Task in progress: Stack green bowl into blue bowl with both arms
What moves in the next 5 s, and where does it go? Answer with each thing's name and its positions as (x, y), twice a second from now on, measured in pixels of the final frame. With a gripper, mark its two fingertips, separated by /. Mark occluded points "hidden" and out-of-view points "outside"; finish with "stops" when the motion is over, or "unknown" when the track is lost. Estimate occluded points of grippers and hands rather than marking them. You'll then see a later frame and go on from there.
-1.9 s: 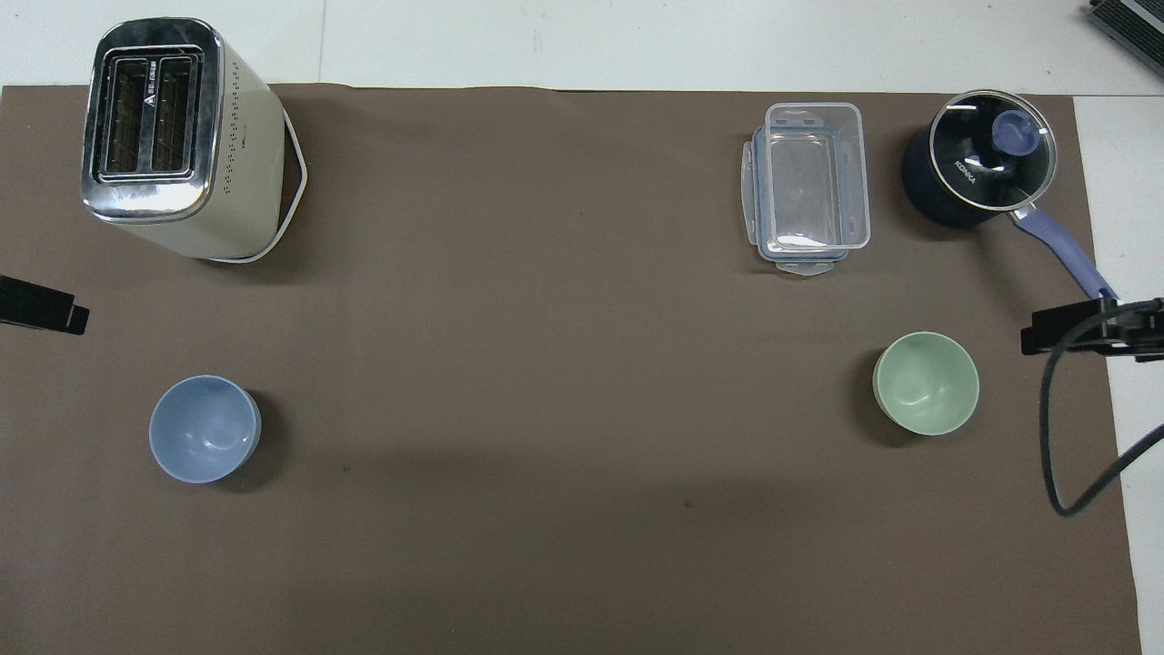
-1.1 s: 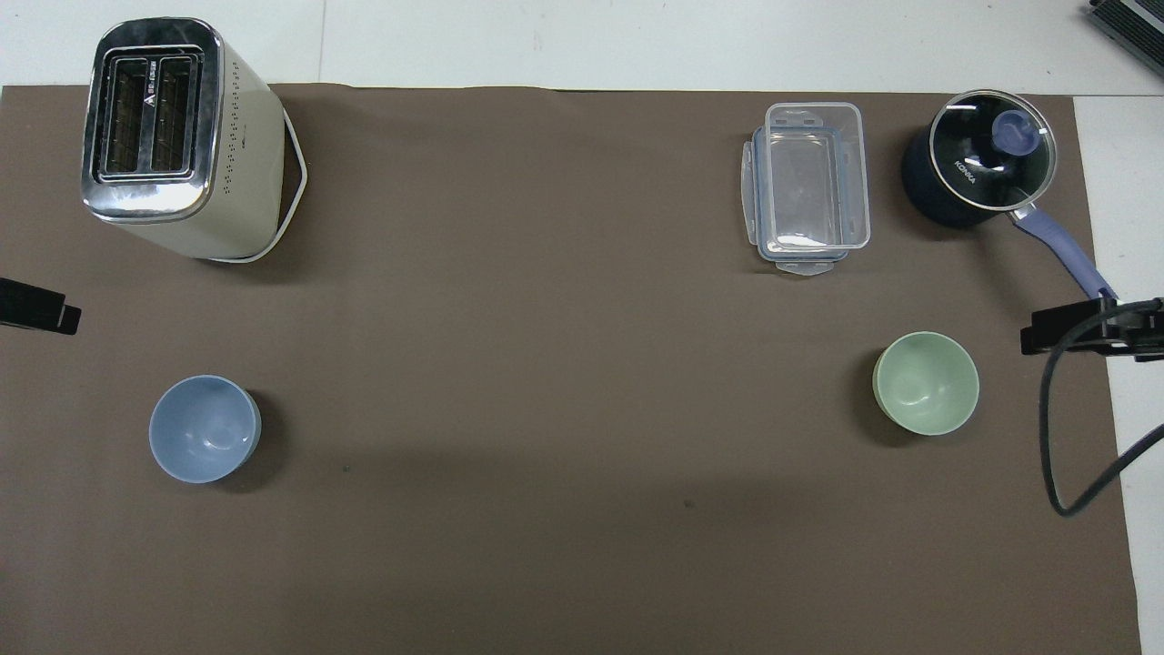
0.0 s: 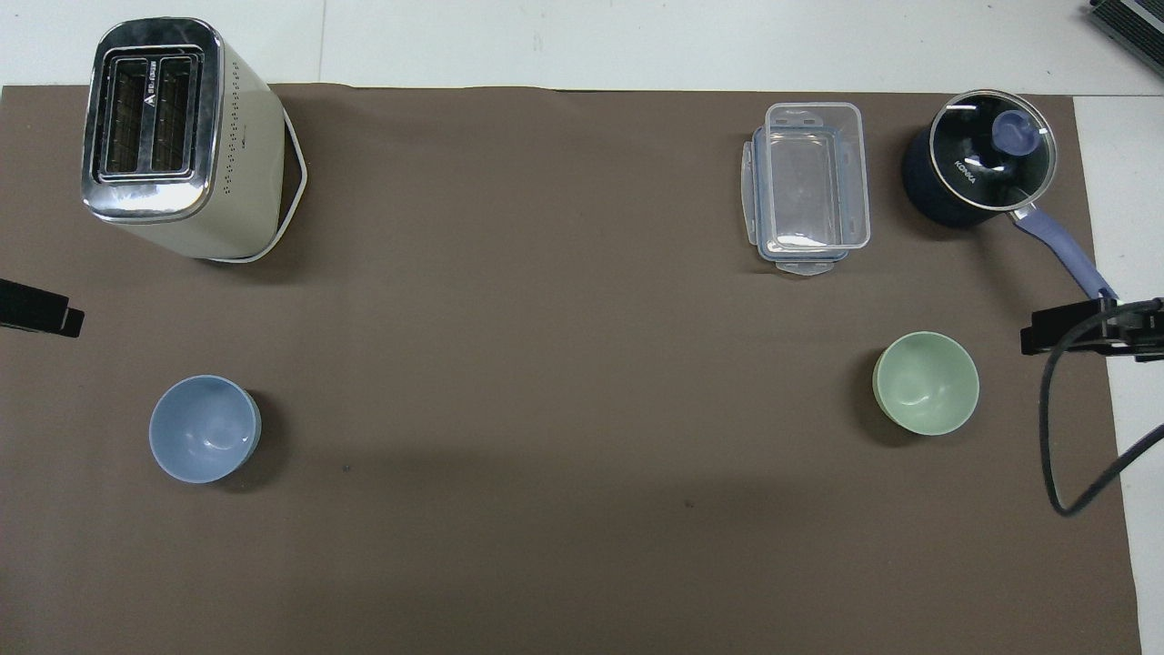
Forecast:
robot's left gripper: (66, 321)/outside (65, 321)/outside (65, 322)/outside (72, 342)/outside (56, 333)/outside (77, 350)/outside (118, 370)/(51, 364) (151, 386)/(101, 384) (172, 408)/(137, 408) (174, 424)/(151, 423) (169, 432)/(167, 432)
robot's right gripper: (1138, 349)/(1029, 343) (1138, 349)/(1029, 343) (1138, 349)/(1029, 343) (1138, 349)/(1029, 343) (1138, 349)/(1029, 343) (1138, 349)/(1029, 343) (1138, 349)/(1029, 343) (1138, 349)/(1029, 343) (1138, 349)/(1029, 343) (1140, 349)/(1032, 342) outside/(1065, 343)

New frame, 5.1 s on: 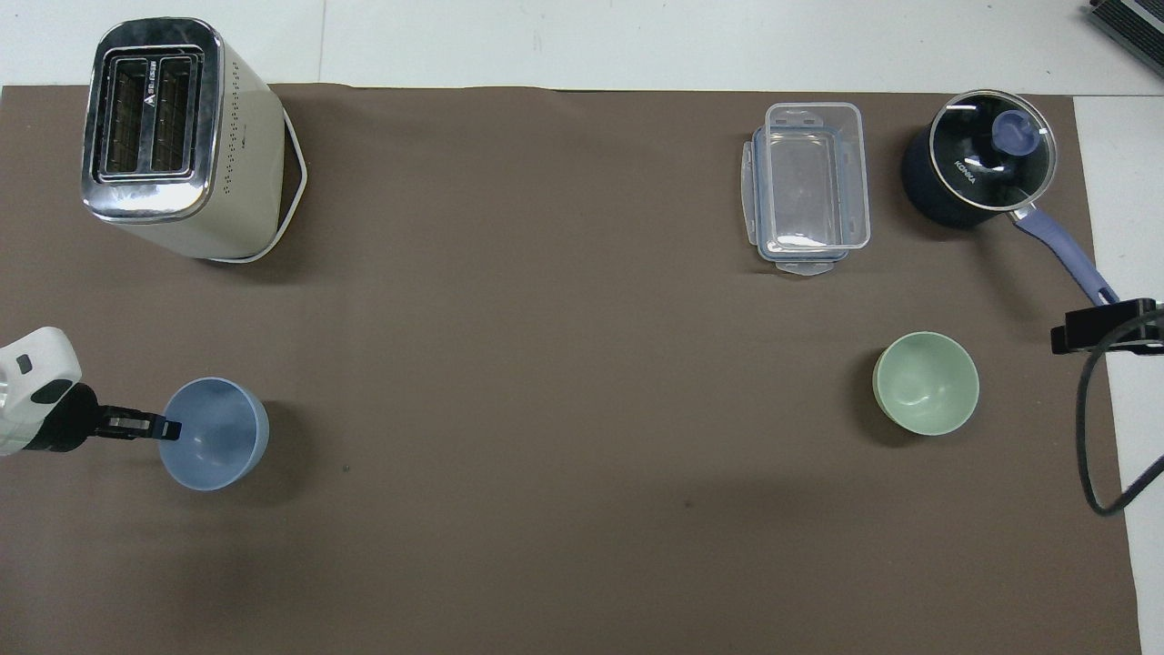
blue bowl: (213, 433) (330, 421) (500, 429) (575, 453) stops
green bowl: (926, 382) (926, 382) (926, 382) (926, 382) (926, 382) (926, 382) (923, 375) (912, 355) (841, 341) (700, 366) (614, 421)
robot's left gripper: (171, 428)/(169, 428) (289, 414)/(286, 414) (454, 429)/(451, 429) (528, 452)/(525, 453) (549, 454)/(526, 456) (569, 442)/(505, 447) (474, 407)/(402, 407) (295, 327)/(213, 316) (170, 286)/(73, 271) (91, 292)/outside (80, 296)/outside
robot's right gripper: outside/(1061, 342) outside/(1058, 333) (1118, 324)/(1021, 319) (1068, 322)/(987, 326) (1031, 353)/(962, 358) (1000, 370)/(939, 374) (969, 371)/(957, 371) (968, 349)/(965, 350) (904, 315)/(901, 316) (744, 350)/(741, 351) (661, 411)/(657, 412)

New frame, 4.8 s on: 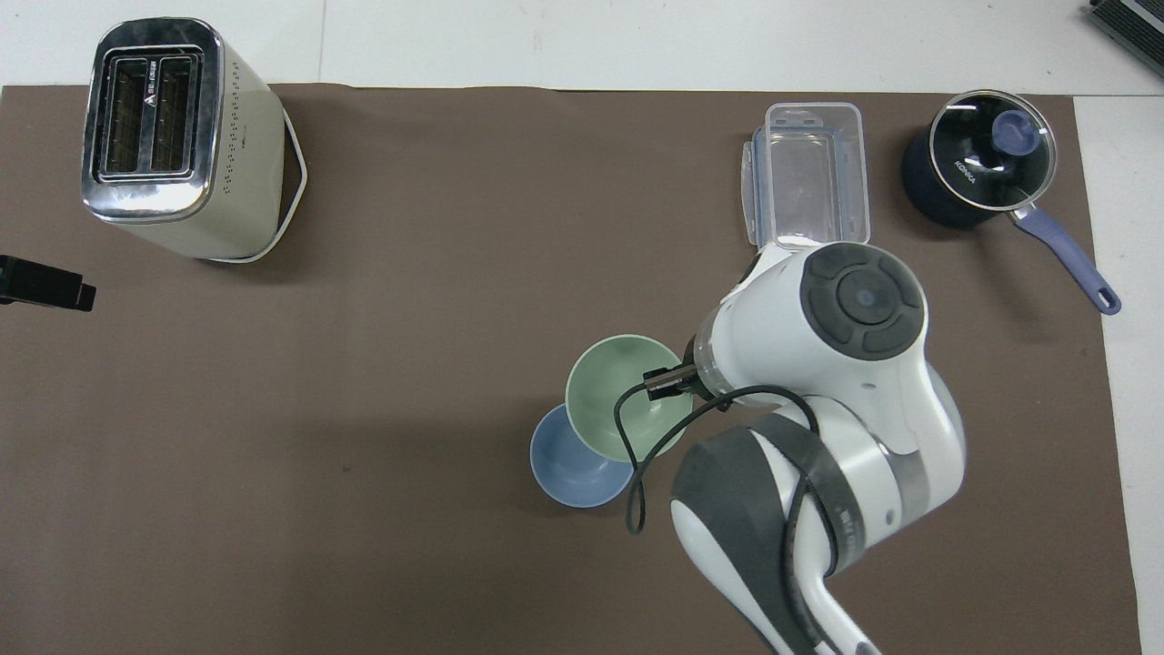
green bowl: (629, 398) (598, 441) (579, 447) (580, 446) (584, 447) stops
robot's right gripper: (686, 383)/(682, 384) (653, 425)/(649, 426) (631, 433)/(628, 434) (633, 431)/(629, 432) (634, 433)/(631, 433) (638, 441)/(628, 444) (659, 419)/(596, 435) (728, 365)/(651, 376) (910, 340)/(822, 337) (1048, 309)/(945, 299) outside/(1079, 313)

